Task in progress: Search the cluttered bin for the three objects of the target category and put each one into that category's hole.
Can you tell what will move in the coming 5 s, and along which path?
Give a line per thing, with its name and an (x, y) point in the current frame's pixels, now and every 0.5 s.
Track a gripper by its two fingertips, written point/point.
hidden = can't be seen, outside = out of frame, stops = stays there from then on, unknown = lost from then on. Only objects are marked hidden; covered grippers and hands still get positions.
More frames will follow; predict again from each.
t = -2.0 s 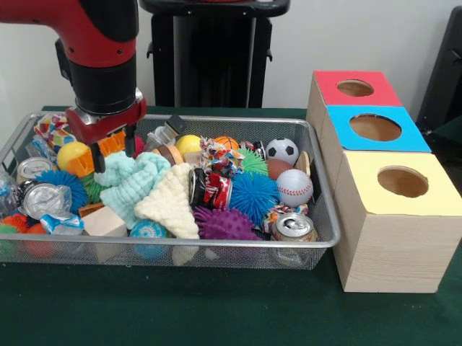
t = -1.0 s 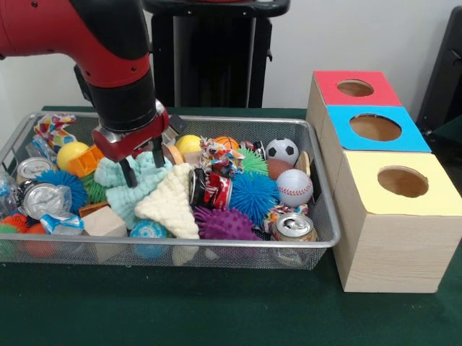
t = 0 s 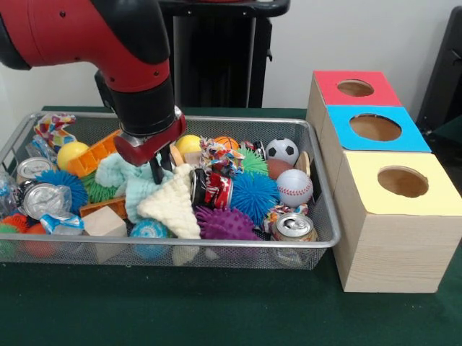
mint green cloth: (137, 182) (149, 170) (195, 137) (238, 128) (244, 131) (247, 137) (246, 141) (236, 144) (217, 146) (197, 150) (174, 148)
gripper: (164, 183)/(164, 183) (180, 165)/(180, 165) (233, 108)/(233, 108) (267, 91)/(267, 91) (270, 95)/(270, 95) (274, 104)/(274, 104) (274, 108)/(274, 108) (263, 111)/(263, 111) (229, 117)/(229, 117) (194, 117)/(194, 117) (160, 112)/(160, 112)

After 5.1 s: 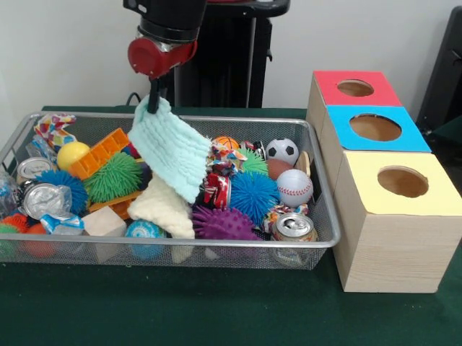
mint green cloth: (169, 147) (146, 154) (137, 160) stops
gripper: (157, 111)/(157, 111) (130, 108)/(114, 118) (137, 109)/(119, 119) (196, 104)/(180, 115) (276, 125)/(267, 136) (330, 152)/(327, 164) (310, 160)/(305, 172) (281, 162)/(273, 174) (257, 168)/(246, 179) (253, 179)/(241, 191) (255, 182)/(244, 195)

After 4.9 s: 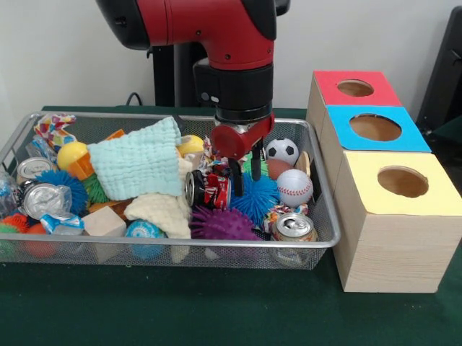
mint green cloth: (137, 160) (137, 160) (137, 160) (137, 160) (135, 161) (132, 162) (122, 165) (116, 167) (111, 168) (106, 168) (103, 167)
cream cloth: (163, 209) (163, 209) (162, 209) (162, 209) (160, 210) (158, 210) (152, 210) (149, 210) (146, 210) stops
crushed black and red cola can: (208, 190) (206, 190) (204, 190) (204, 190) (199, 192) (193, 193) (171, 194) (159, 193) (151, 191) (145, 186) (138, 183)
blue spiky ball: (253, 197) (253, 197) (251, 195) (252, 196) (245, 197) (238, 194) (216, 186) (196, 176) (182, 167) (167, 157) (150, 148)
crumpled multicolored wrapper: (222, 157) (220, 158) (219, 159) hidden hidden hidden (203, 156) (198, 152) (191, 148) (183, 144) (174, 140)
gripper: (255, 182)/(244, 195) (250, 184)/(239, 197) (247, 186)/(236, 199) (241, 199)/(241, 199) (230, 201)/(230, 201) (224, 193)/(224, 193) (195, 182)/(195, 182) (174, 174)/(174, 174) (161, 171)/(161, 171) (146, 163)/(146, 163) (128, 149)/(128, 149)

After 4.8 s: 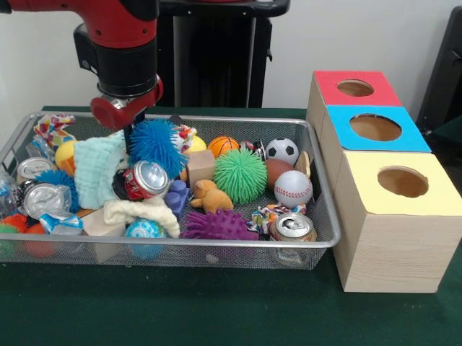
mint green cloth: (104, 167) (102, 167) (102, 167) (104, 166) (111, 166) (113, 165) stops
crushed black and red cola can: (141, 182) (134, 184) (127, 190) (125, 203) (130, 213) (134, 209) (139, 210) stops
blue spiky ball: (156, 149) (141, 146) (128, 149) (129, 159) (154, 176) (175, 176) (183, 197) (186, 206) stops
crumpled multicolored wrapper: (176, 141) (170, 139) (181, 159) (198, 182) (204, 188) stops
gripper: (136, 153)/(136, 153) (119, 149)/(119, 149) (108, 154)/(108, 154) (98, 164)/(98, 164) (132, 177)/(132, 177) (158, 173)/(158, 173) (168, 149)/(168, 163) (170, 152)/(169, 165) (186, 161)/(186, 174) (254, 163)/(258, 177) (295, 159)/(301, 173)

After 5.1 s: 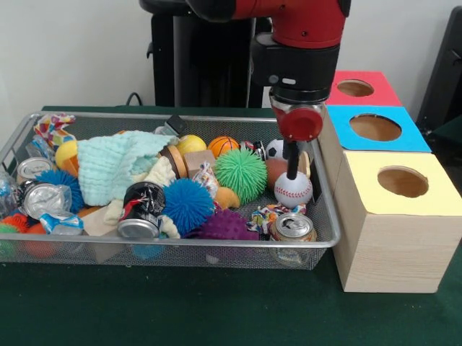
crushed black and red cola can: (142, 210) (142, 210) (142, 210) (142, 210) (142, 210) (142, 210) (143, 210) (143, 210) (148, 211) (154, 213) (154, 213)
crumpled multicolored wrapper: (204, 187) (204, 187) (204, 187) (204, 187) (203, 187) (202, 188) (203, 189) (206, 190) (212, 192) (217, 193) (220, 193)
small brown teddy bear: (220, 198) (220, 198) (220, 198) (220, 198) (221, 198) (222, 198) (223, 198) (226, 199) (232, 201) (239, 202) (244, 202)
gripper: (290, 161)/(295, 176) (254, 166)/(255, 181) (225, 175)/(224, 191) (223, 191)/(221, 205) (220, 193)/(218, 208) (215, 193)/(213, 208) (215, 195)/(212, 210) (216, 196)/(211, 212) (231, 200)/(223, 216) (234, 201)/(225, 218) (240, 199)/(232, 216)

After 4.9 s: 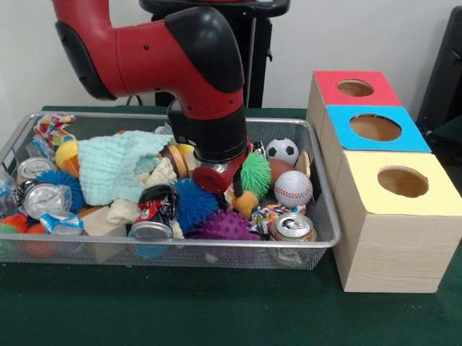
gripper: (239, 201)/(230, 217) (257, 192)/(249, 209) (271, 180)/(264, 197) (273, 179)/(266, 196) (272, 178)/(265, 195) (271, 171)/(264, 188) (267, 171)/(260, 188) (262, 171)/(255, 187) (249, 171)/(242, 187) (248, 173)/(241, 189) (249, 181)/(242, 197)

